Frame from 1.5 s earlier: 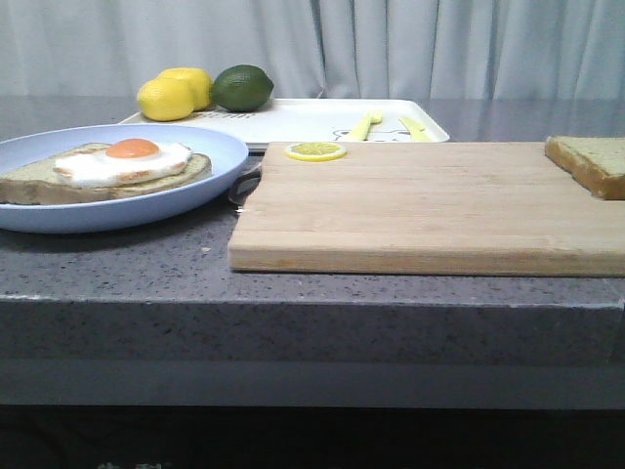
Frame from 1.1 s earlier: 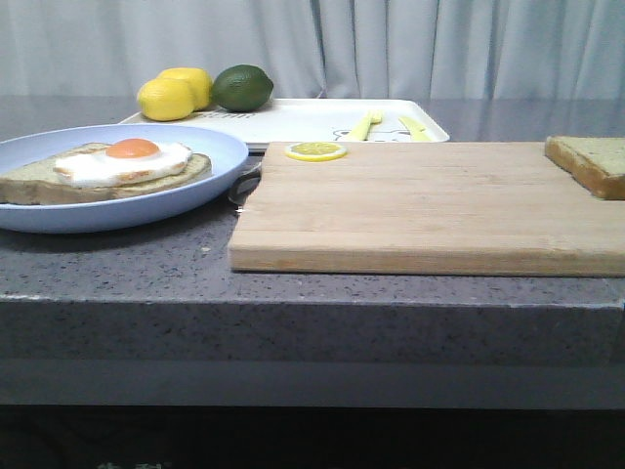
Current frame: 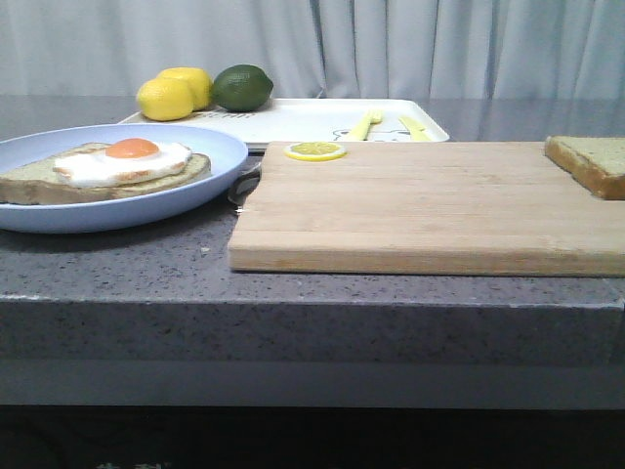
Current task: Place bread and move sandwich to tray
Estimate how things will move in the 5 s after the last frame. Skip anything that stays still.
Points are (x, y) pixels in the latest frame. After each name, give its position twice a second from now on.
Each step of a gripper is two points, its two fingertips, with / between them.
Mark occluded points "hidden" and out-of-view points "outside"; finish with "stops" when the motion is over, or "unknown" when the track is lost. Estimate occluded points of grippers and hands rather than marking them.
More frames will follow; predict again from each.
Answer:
plain bread slice: (603, 166) (603, 166) (603, 166) (603, 166) (603, 166) (603, 166) (603, 166) (591, 167) (571, 103) (478, 40) (327, 78)

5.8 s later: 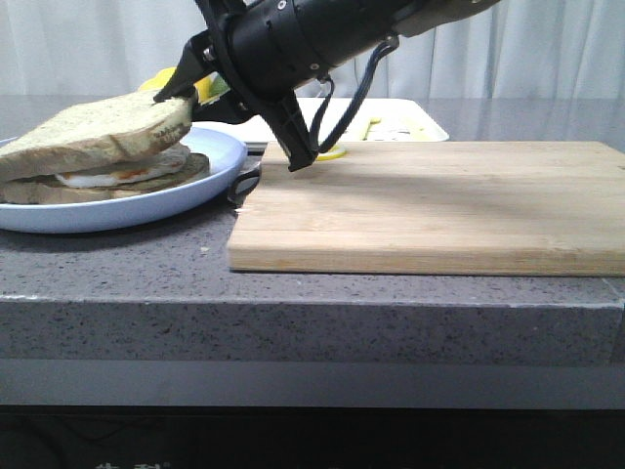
plain bread slice: (90, 136) (104, 135) (135, 138) (135, 138) (135, 138) (135, 138) (135, 138) (135, 138) (135, 138) (140, 136) (146, 135)
light blue plate: (103, 179) (103, 179) (103, 179) (103, 179) (103, 179) (103, 179) (103, 179) (103, 179) (103, 179) (109, 177) (119, 157)
bread slice with fried egg: (106, 174) (106, 174) (106, 174) (106, 174) (106, 174) (106, 174) (106, 174) (106, 174) (106, 174) (109, 172) (117, 152)
robot's left gripper: outside outside outside outside outside outside outside outside outside/(28, 189) (8, 199)/(34, 196) (38, 181)/(42, 180)
robot's right gripper: (191, 89)/(203, 108) (232, 92)/(249, 121) (237, 78)/(267, 133) (384, 5)/(395, 20) outside outside outside stops

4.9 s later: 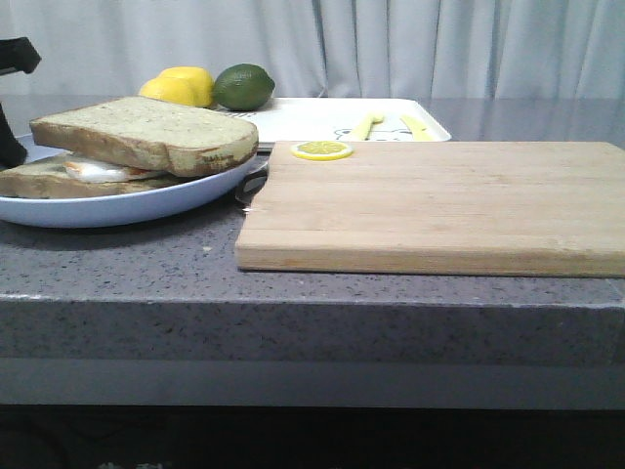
plain bread slice: (146, 135) hidden hidden (306, 46) (301, 68) (304, 83) (308, 90) stops
light blue plate: (113, 176) (137, 92) (162, 10) (256, 60) (272, 92) (276, 107) (279, 115) stops
bread slice with fried egg: (112, 171) (134, 86) (157, 3) (255, 68) (272, 102) (274, 109) stops
robot's left gripper: (39, 190)/(44, 189) (8, 88)/(11, 85) outside (210, 54)/(212, 52) (225, 108)/(227, 106) (221, 112)/(232, 102) (180, 40)/(186, 31) outside outside (8, 45)/(8, 45) outside

